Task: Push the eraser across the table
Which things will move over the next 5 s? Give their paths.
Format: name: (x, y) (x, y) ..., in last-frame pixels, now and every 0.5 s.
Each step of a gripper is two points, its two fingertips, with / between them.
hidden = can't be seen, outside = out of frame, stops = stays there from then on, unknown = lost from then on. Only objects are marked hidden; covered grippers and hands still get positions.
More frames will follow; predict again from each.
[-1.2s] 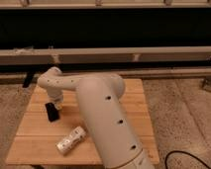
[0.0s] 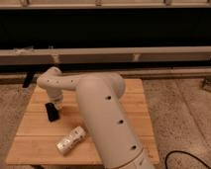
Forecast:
black eraser: (52, 112) (51, 112) (50, 112) (47, 113) (44, 114) (43, 115) stops
robot's right gripper: (57, 108)/(57, 107) (57, 108)/(56, 107) (54, 107)/(53, 106) (50, 108)/(50, 107) (47, 109)/(46, 108) (46, 110)/(46, 109) (47, 111)/(46, 110) stops

